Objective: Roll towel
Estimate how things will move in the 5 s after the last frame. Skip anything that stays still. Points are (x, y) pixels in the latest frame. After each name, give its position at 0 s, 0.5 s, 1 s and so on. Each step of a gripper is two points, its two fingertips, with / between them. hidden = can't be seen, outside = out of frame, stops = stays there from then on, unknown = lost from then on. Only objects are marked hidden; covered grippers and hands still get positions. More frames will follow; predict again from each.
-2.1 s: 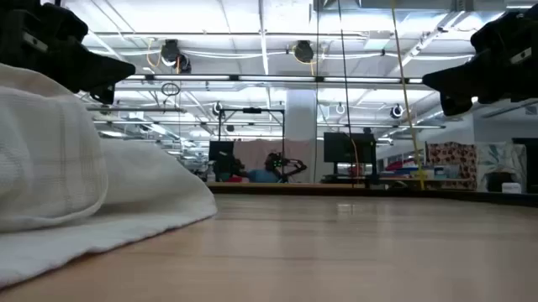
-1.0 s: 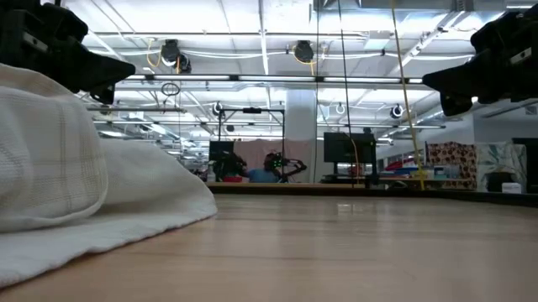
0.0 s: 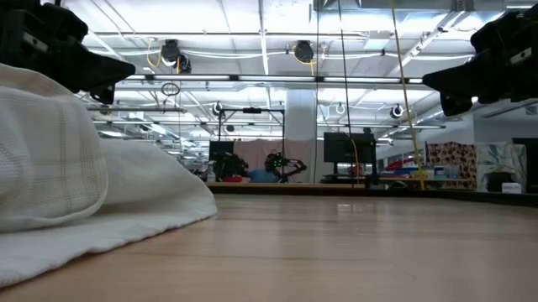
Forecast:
robot's left gripper: (132, 71)/(130, 70) (132, 71)/(130, 70) (132, 71)/(130, 70) (132, 71)/(131, 70) (132, 71)/(131, 70) (132, 71)/(131, 70) (133, 69)/(132, 68) (129, 18)/(127, 16) outside outside (121, 35)/(118, 32)
robot's right gripper: (422, 80)/(422, 80) (422, 80)/(422, 80) (422, 80)/(422, 80) (420, 80)/(420, 80) (418, 69)/(418, 69) (411, 1)/(411, 1) outside outside (342, 20)/(342, 20) (306, 100)/(306, 101) (234, 118)/(233, 129)

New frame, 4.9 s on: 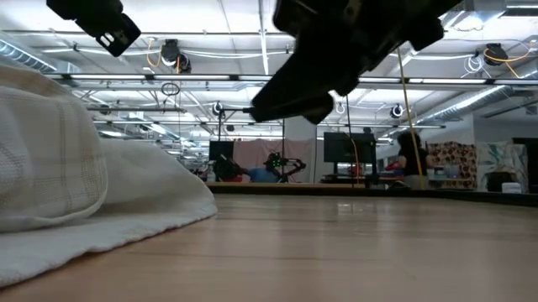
white plaid towel: (74, 178) (74, 178) (74, 178) (130, 159) (163, 167) (170, 171) (168, 176) (148, 174) (128, 172) (124, 174) (126, 176)
robot's left gripper: (124, 27)/(122, 25) (121, 51)/(118, 49) (129, 43)/(126, 40) (154, 40)/(151, 37) (211, 40)/(206, 34) (224, 120)/(219, 117) (209, 157)/(209, 157) (199, 126)/(199, 126) (200, 106)/(198, 106) (145, 83)/(130, 70) (47, 111)/(20, 95)
robot's right gripper: (252, 107)/(251, 117) (151, 168)/(160, 172) (180, 233)/(182, 229) (281, 155)/(281, 155) (289, 84)/(289, 84) (313, 97)/(313, 97) (324, 109)/(321, 110) (389, 122)/(376, 122) (395, 213)/(386, 202) (390, 224)/(390, 223) (390, 224)/(389, 223)

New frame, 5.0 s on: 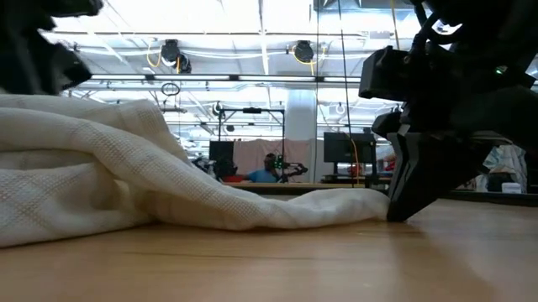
white plaid towel: (126, 176) (129, 180) (133, 183) (136, 186) (143, 186) (143, 186) (147, 193) (160, 201) (151, 200) (127, 163) (129, 145)
robot's left gripper: (47, 111)/(20, 95) (138, 59)/(122, 46) (119, 163)/(95, 155) outside (149, 2)/(148, 2) (106, 55)/(103, 53) (66, 129)/(61, 127) (47, 139)/(35, 136) (49, 194)/(47, 195) (128, 38)/(127, 38) outside
robot's right gripper: (390, 224)/(389, 223) (386, 223)/(385, 222) (384, 222)/(383, 221) (405, 223)/(404, 222) (436, 210)/(416, 210) (253, 64)/(254, 83) (83, 137)/(108, 150) (83, 194)/(103, 197) (228, 132)/(224, 136) (345, 184)/(335, 176) (145, 39)/(163, 55)

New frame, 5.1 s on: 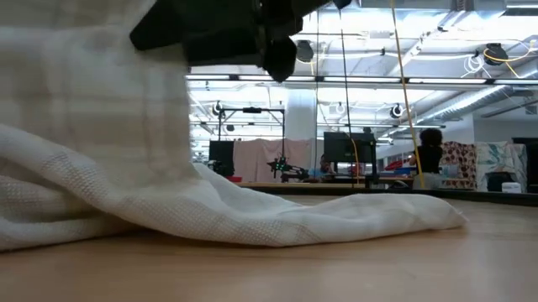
white plaid towel: (130, 143) (151, 139) (156, 138) (160, 134) (167, 136) (206, 143) (214, 147) (228, 147) (231, 143) stops
robot's right gripper: (139, 39)/(156, 57) (288, 152)/(280, 156) (335, 125)/(317, 125) (264, 113)/(262, 118) (427, 153)/(398, 155) (427, 207)/(416, 199) (451, 220)/(432, 213) (407, 190)/(401, 190) (401, 81)/(396, 87) outside (311, 5)/(316, 24)

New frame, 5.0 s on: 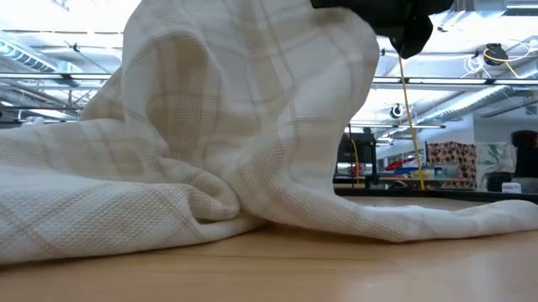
white plaid towel: (231, 143) (235, 155) (248, 169) (235, 191) (234, 192) (232, 192) (240, 191) (286, 181) (332, 172) (340, 173) (348, 174)
robot's left gripper: outside outside (196, 112)/(187, 106) (205, 126)/(200, 128) (156, 176)/(152, 179) (189, 178)/(182, 189) (188, 141)/(188, 142) (181, 136)/(182, 140) (239, 92)/(241, 86) (162, 170)/(160, 177) (213, 148)/(212, 146)
robot's right gripper: (311, 5)/(316, 24) (345, 5)/(345, 5) (440, 75)/(439, 75) outside (508, 162)/(507, 162) (498, 164)/(497, 164) (494, 158)/(493, 158) (490, 138)/(489, 138) (480, 124)/(479, 124) outside outside

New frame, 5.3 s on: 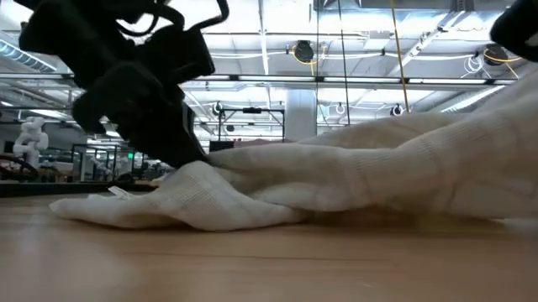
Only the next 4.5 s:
white plaid towel: (353, 174) (314, 179) (275, 183) (244, 187) (245, 192) (251, 193) (257, 193) (261, 192) (259, 197) (252, 210)
robot's left gripper: (213, 174)/(213, 175) (198, 78)/(197, 78) (172, 104)/(166, 101) (213, 72)/(215, 60) (211, 140)/(211, 140) (215, 103)/(215, 102) (274, 71)/(278, 62) (349, 92)/(383, 70) (317, 113)/(346, 101) (234, 147)/(250, 146)
robot's right gripper: outside (435, 39)/(420, 57) (368, 156)/(369, 152) (336, 184)/(337, 177) (326, 221)/(330, 210) (345, 180)/(343, 169) (343, 203)/(345, 200) (310, 186)/(318, 188) (344, 224)/(348, 222) (341, 217)/(340, 215)

